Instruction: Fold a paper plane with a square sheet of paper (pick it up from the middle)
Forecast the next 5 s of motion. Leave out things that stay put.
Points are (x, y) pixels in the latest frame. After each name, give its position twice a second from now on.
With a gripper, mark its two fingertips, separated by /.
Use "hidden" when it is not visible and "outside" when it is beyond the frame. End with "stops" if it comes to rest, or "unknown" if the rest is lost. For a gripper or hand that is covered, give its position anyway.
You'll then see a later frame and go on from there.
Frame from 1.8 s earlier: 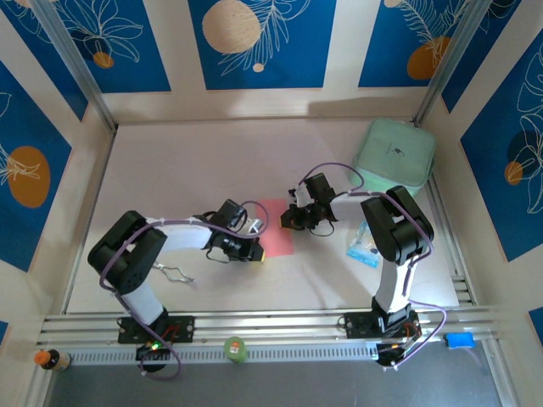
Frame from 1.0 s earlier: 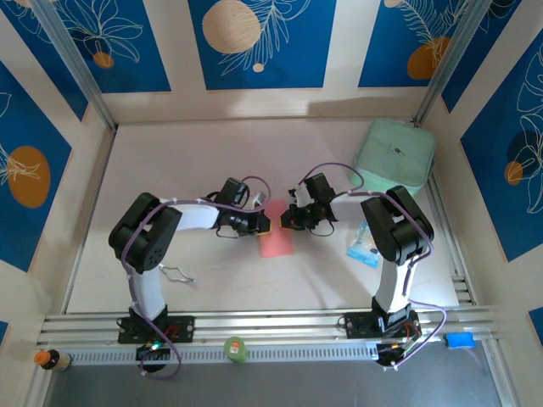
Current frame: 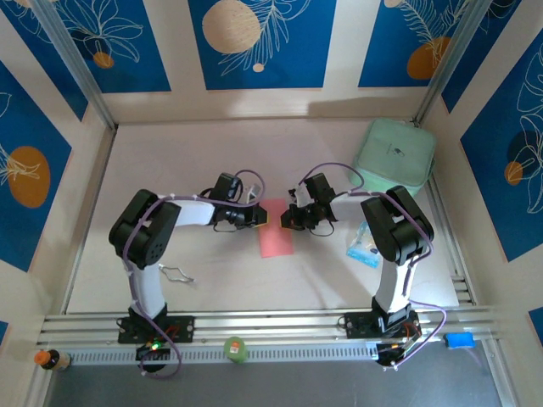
robot's left gripper: (268, 221)/(268, 221) (266, 223)/(266, 222) (268, 208)/(269, 207) (262, 206)/(262, 205) (253, 200)/(255, 199) (260, 194)/(263, 193) (271, 204)/(273, 203) (268, 211)/(270, 210) stops
robot's right gripper: (282, 226)/(282, 226) (282, 226)/(282, 226) (282, 226)/(282, 226) (282, 226)/(282, 226) (282, 226)/(282, 226) (283, 215)/(288, 217) (286, 237)/(295, 243) (285, 244)/(295, 250) (285, 248)/(296, 255) (284, 250)/(294, 256) (282, 244)/(292, 250)

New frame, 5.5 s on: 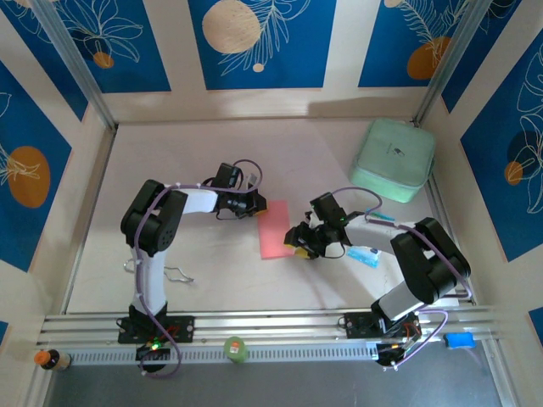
robot's left gripper: (267, 211)/(268, 210) (267, 211)/(268, 210) (267, 211)/(268, 210) (267, 211)/(268, 210) (267, 211)/(268, 210) (267, 211)/(268, 210) (267, 211)/(268, 210) (267, 211)/(268, 210) (267, 211)/(268, 210) (267, 211)/(268, 210) (265, 201)/(272, 197)
robot's right gripper: (286, 245)/(296, 252) (285, 248)/(295, 254) (279, 243)/(288, 249) (275, 254)/(285, 260) (275, 252)/(284, 259) (276, 245)/(285, 252) (278, 237)/(290, 244) (278, 230)/(288, 236) (280, 230)/(286, 235) (279, 225)/(283, 227) (283, 231)/(284, 231)

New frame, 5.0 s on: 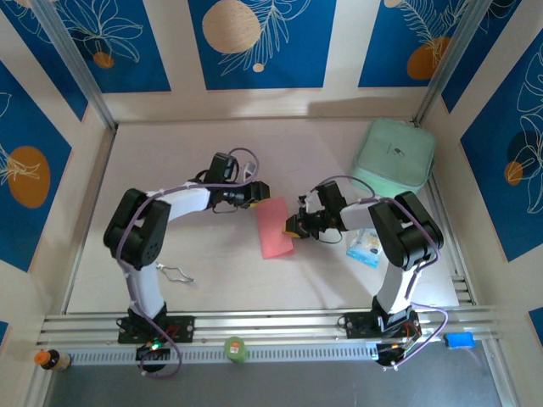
robot's left gripper: (265, 201)/(272, 197) (259, 206)/(264, 205) (263, 228)/(268, 230) (264, 223)/(269, 226) (265, 233)/(271, 241) (280, 244)/(286, 258) (278, 237)/(284, 249) (280, 240)/(283, 246) (281, 240)/(281, 241) stops
robot's right gripper: (283, 231)/(284, 231) (280, 231)/(283, 234) (280, 223)/(282, 225) (276, 226)/(278, 228) (284, 226)/(284, 226) (286, 224)/(286, 224) (286, 223)/(286, 223) (286, 222)/(286, 222) (287, 221)/(290, 224) (301, 221)/(306, 225) (290, 242)/(291, 242)

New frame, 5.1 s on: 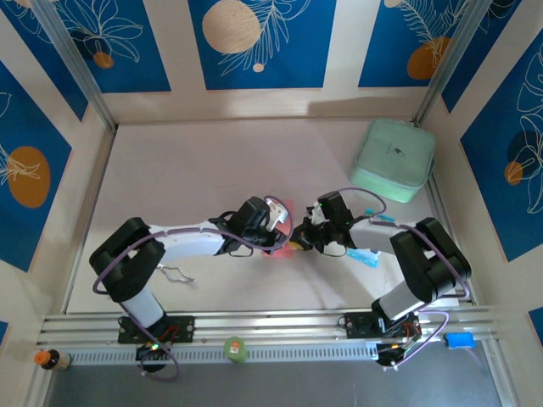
robot's left gripper: (283, 239)/(284, 239) (281, 243)/(282, 244) (282, 240)/(282, 241) (283, 239)/(283, 239) (283, 239)/(283, 239) (279, 235)/(280, 235) (275, 236)/(275, 236) stops

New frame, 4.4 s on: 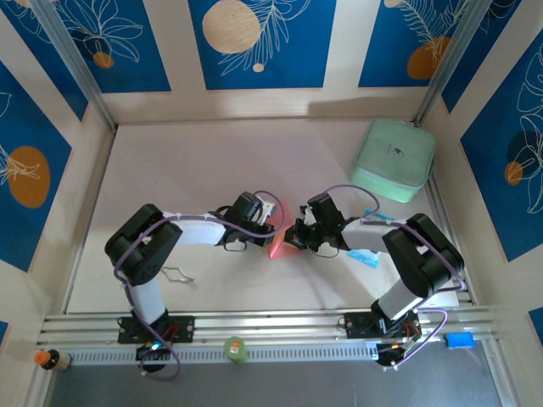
robot's right gripper: (285, 240)/(285, 240) (287, 244)/(287, 244) (287, 244)/(287, 244) (287, 244)/(287, 244) (287, 244)/(287, 244) (287, 244)/(287, 244) (287, 244)/(288, 244) (287, 244)/(288, 244) (288, 243)/(288, 243) (283, 231)/(283, 231) (277, 230)/(277, 230)

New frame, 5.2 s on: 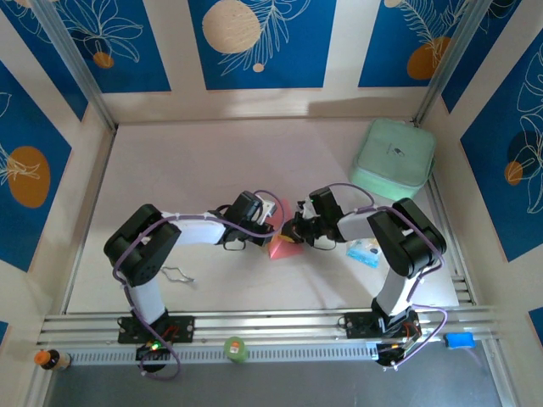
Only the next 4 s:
robot's right gripper: (280, 234)/(280, 234) (283, 231)/(283, 231) (285, 230)/(285, 230) (287, 224)/(287, 224) (293, 225)/(293, 225) (284, 227)/(284, 227) (284, 235)/(284, 236) stops

